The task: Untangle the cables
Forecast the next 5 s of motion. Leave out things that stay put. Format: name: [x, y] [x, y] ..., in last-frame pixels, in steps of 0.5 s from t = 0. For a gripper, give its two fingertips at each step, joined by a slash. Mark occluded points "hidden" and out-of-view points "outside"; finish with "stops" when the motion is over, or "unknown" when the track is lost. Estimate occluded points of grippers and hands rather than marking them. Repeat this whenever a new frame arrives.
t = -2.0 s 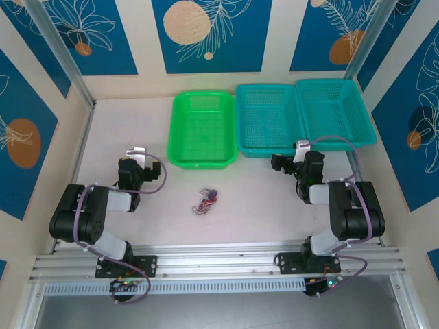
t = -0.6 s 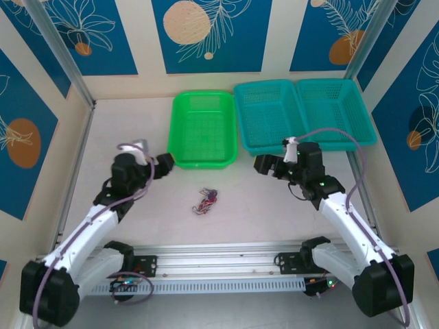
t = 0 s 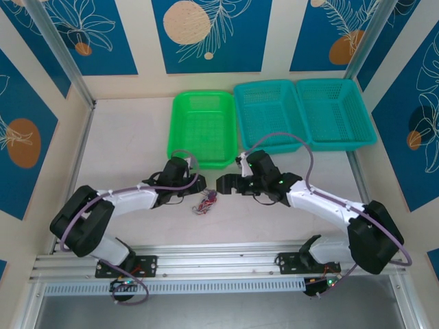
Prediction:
white cable: [205, 199] [205, 197] [202, 187] [201, 185] [200, 188] [194, 188] [190, 188] [187, 189] [183, 154] [194, 124] [197, 131]
white cable: [205, 202] [205, 200] [218, 194] [220, 193] [213, 196] [226, 198] [244, 202] stops
white cable: [206, 202] [206, 200] [220, 194] [222, 193] [214, 196] [227, 199] [246, 202] stops
red cables: [206, 202] [206, 201] [219, 197] [221, 196] [214, 198] [226, 201] [245, 203] stops
black cable: [207, 199] [207, 197] [220, 192] [222, 190] [215, 193] [228, 197] [247, 202] stops
dark blue cable: [210, 197] [209, 197] [223, 192] [224, 191] [215, 194] [229, 198] [249, 203] stops
robot's left gripper: [202, 183]/[205, 183] [205, 179]/[205, 179] [184, 162]/[184, 162] [171, 169]/[171, 169] [183, 174]/[183, 174] [162, 173]/[162, 173] [158, 178]/[158, 178] [165, 173]/[165, 173] [165, 123]/[165, 123] [188, 86]/[188, 86] [188, 108]/[200, 109]
robot's right gripper: [217, 186]/[235, 186] [205, 198]/[220, 197] [223, 194]/[223, 194] [245, 200]/[251, 201] [211, 192]/[222, 184] [213, 191]/[220, 187] [249, 190]/[250, 190] [233, 180]/[246, 177] [237, 160]/[253, 156] [237, 150]/[253, 144] [243, 158]/[260, 154]

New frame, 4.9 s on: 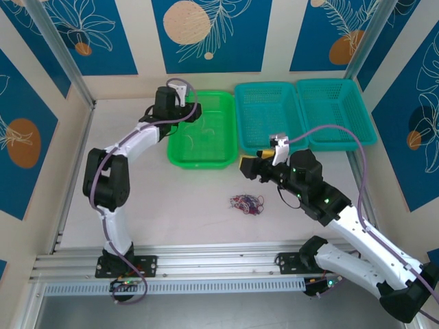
white cable: [198, 134] [196, 121] stops
white cable: [245, 204] [245, 204] [245, 204] [245, 204] [246, 204] [248, 200] [250, 197] [250, 194] stops
white cable: [247, 204] [247, 204] [247, 204] [247, 204] [248, 204] [253, 202] [259, 199] [259, 196] [254, 194] [255, 194] [260, 194]
red cables: [246, 204] [246, 204] [246, 204] [248, 206] [248, 206] [254, 204] [259, 201] [259, 199] [253, 198] [254, 197] [260, 197]
black cable: [248, 204] [248, 204] [248, 204] [248, 204] [248, 204] [249, 202] [249, 200] [247, 197] [243, 195] [244, 195] [248, 196]
dark blue cable: [250, 205] [250, 205] [250, 205] [252, 206] [252, 206] [259, 203] [266, 201] [266, 198] [260, 196] [260, 195] [266, 195]
robot's left gripper: [191, 107]/[200, 107] [186, 105]/[199, 107] [220, 180]/[230, 183] [233, 199]/[240, 208] [238, 197]/[240, 201] [225, 191]/[225, 191] [219, 194]/[219, 194] [199, 198]/[204, 200] [220, 176]/[227, 181] [239, 189]/[244, 194] [236, 190]/[236, 190]
robot's right gripper: [242, 157]/[258, 152] [253, 163]/[270, 164] [252, 193]/[268, 199] [247, 203]/[256, 206] [250, 204]/[252, 204] [261, 201]/[262, 202] [269, 203]/[269, 204] [273, 201]/[273, 201] [263, 195]/[264, 195] [261, 193]/[261, 194] [268, 194]/[268, 195]

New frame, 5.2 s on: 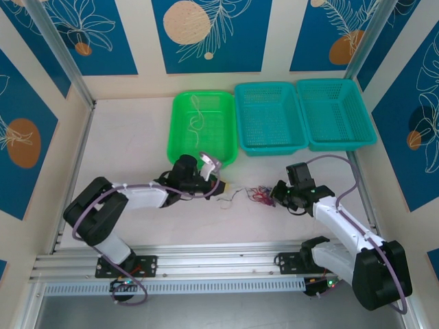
white cable: [250, 192] [248, 192] [247, 193] [248, 190] [212, 171] [184, 160] [186, 133] [200, 124] [210, 131] [215, 133] [215, 133]
white cable: [263, 194] [259, 195] [255, 195] [262, 195] [288, 194] [286, 193] [272, 192] [266, 191] [251, 193] [231, 196] [224, 195]
red cables: [262, 197] [258, 197] [253, 197] [262, 197] [288, 196] [286, 196] [271, 195] [265, 194] [250, 196] [230, 199] [222, 199]
black cable: [250, 196] [246, 197] [243, 197] [249, 197] [279, 190] [281, 186] [264, 186] [258, 186] [242, 191] [220, 198] [212, 199]
dark blue cable: [269, 195] [265, 196] [260, 196] [268, 195] [294, 195] [293, 196] [278, 193] [272, 192] [256, 194] [236, 196] [228, 195]
robot's left gripper: [228, 185]/[228, 185] [222, 180]/[228, 186] [234, 185]/[242, 192] [236, 185]/[236, 185] [196, 160]/[196, 160] [165, 158]/[165, 158] [179, 112]/[179, 112] [200, 94]/[203, 94] [191, 107]/[203, 108] [214, 156]/[223, 163] [214, 186]/[222, 188]
robot's right gripper: [274, 195]/[274, 195] [269, 195]/[269, 195] [265, 194]/[265, 195] [268, 196]/[269, 196] [302, 200]/[303, 201] [298, 196]/[298, 197] [281, 194]/[282, 194] [276, 194]/[277, 194] [267, 193]/[267, 193] [239, 194]/[239, 194] [232, 193]/[232, 193]

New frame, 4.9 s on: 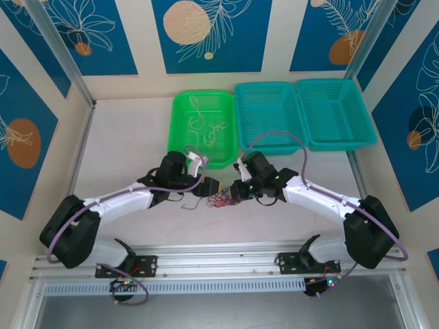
white cable: [224, 195] [227, 194] [244, 188] [249, 195] [232, 198] [231, 197] [239, 197] [244, 197] [243, 194] [249, 194] [223, 199]
red cables: [222, 199] [227, 198] [246, 192] [250, 199] [231, 202] [231, 201] [239, 201] [244, 200] [245, 197] [253, 196] [241, 188]
black cable: [213, 199] [216, 196] [237, 187] [244, 190] [223, 199] [223, 200] [231, 199] [234, 199] [232, 197] [240, 195] [231, 186]
dark blue cable: [228, 195] [232, 194] [252, 191] [255, 197] [237, 199] [236, 197] [245, 198] [250, 197] [249, 194] [257, 194] [247, 186]
robot's left gripper: [213, 183]/[222, 186] [218, 187]/[218, 187] [193, 177]/[193, 177] [204, 181]/[209, 184] [213, 190]/[220, 200] [215, 198]/[215, 198] [214, 191]/[214, 191] [214, 191]/[214, 191] [196, 184]/[196, 184] [160, 183]/[160, 183] [182, 198]/[191, 204]
robot's right gripper: [232, 193]/[232, 193] [232, 192]/[233, 192] [271, 193]/[272, 193] [257, 194]/[257, 194] [237, 197]/[237, 197] [239, 196]/[241, 196] [267, 196]/[276, 200] [236, 194]/[251, 191] [244, 190]/[256, 188] [254, 190]/[259, 190] [247, 184]/[248, 184]

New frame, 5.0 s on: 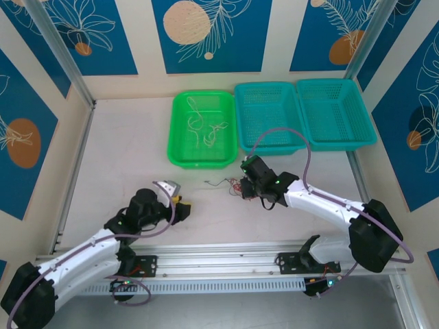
white cable: [223, 199] [211, 204] [207, 202] [207, 202] [207, 204] [206, 204] [209, 173] [211, 141] [211, 125] [208, 127] [207, 126]
red cables: [241, 188] [237, 190] [235, 190] [236, 191] [240, 193] [251, 197] stops
black cable: [231, 186] [227, 188] [224, 190] [225, 192] [230, 194] [237, 196] [240, 194] [243, 192] stops
dark blue cable: [247, 186] [244, 187] [241, 186] [241, 187] [246, 189] [257, 194] stops
robot's left gripper: [182, 197]/[191, 204] [209, 179]/[215, 186] [231, 176]/[233, 177] [233, 181]/[235, 184] [236, 187]/[236, 187] [230, 171]/[230, 171] [220, 167]/[220, 167] [221, 110]/[221, 110] [216, 58]/[216, 58] [203, 106]/[215, 106] [206, 107]/[220, 113]
robot's right gripper: [247, 184]/[248, 184] [242, 185]/[243, 185] [238, 184]/[239, 184] [239, 186]/[239, 186] [241, 187]/[243, 186] [257, 195]/[262, 195] [255, 184]/[271, 189] [252, 171]/[267, 174] [253, 168]/[270, 170] [252, 174]/[273, 179] [254, 175]/[275, 184]

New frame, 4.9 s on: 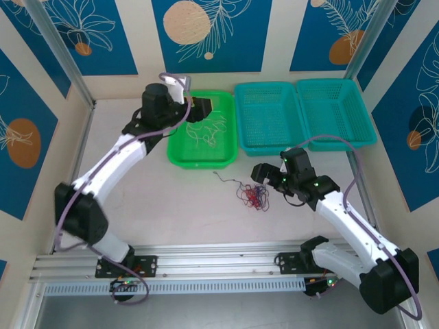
red cables: [253, 197] [253, 199] [250, 199] [245, 196] [242, 197] [248, 196] [262, 195] [271, 200] [272, 201] [273, 201] [275, 195]
black cable: [244, 191] [243, 193] [241, 194] [236, 191] [233, 191] [230, 187] [220, 183] [212, 184] [207, 183] [205, 185] [214, 201]
dark blue cable: [260, 196] [260, 196] [258, 196] [253, 193] [250, 194] [257, 193] [271, 193] [278, 197] [277, 196] [277, 195] [278, 190]
robot's left gripper: [198, 100]/[212, 103] [215, 165]/[227, 173] [208, 181]/[222, 183] [207, 197]/[223, 190] [218, 190]/[226, 182] [211, 173]/[211, 173] [171, 170]/[171, 170] [164, 167]/[164, 167] [164, 165]/[164, 165] [136, 167]/[136, 167] [147, 186]/[155, 182]
robot's right gripper: [255, 173]/[276, 182] [249, 189]/[264, 194] [250, 190]/[250, 190] [244, 188]/[245, 188] [238, 191]/[238, 191] [259, 190]/[259, 190] [272, 187]/[273, 188] [265, 191]/[275, 199] [250, 189]/[264, 190] [280, 192]/[290, 197] [281, 188]/[282, 188]

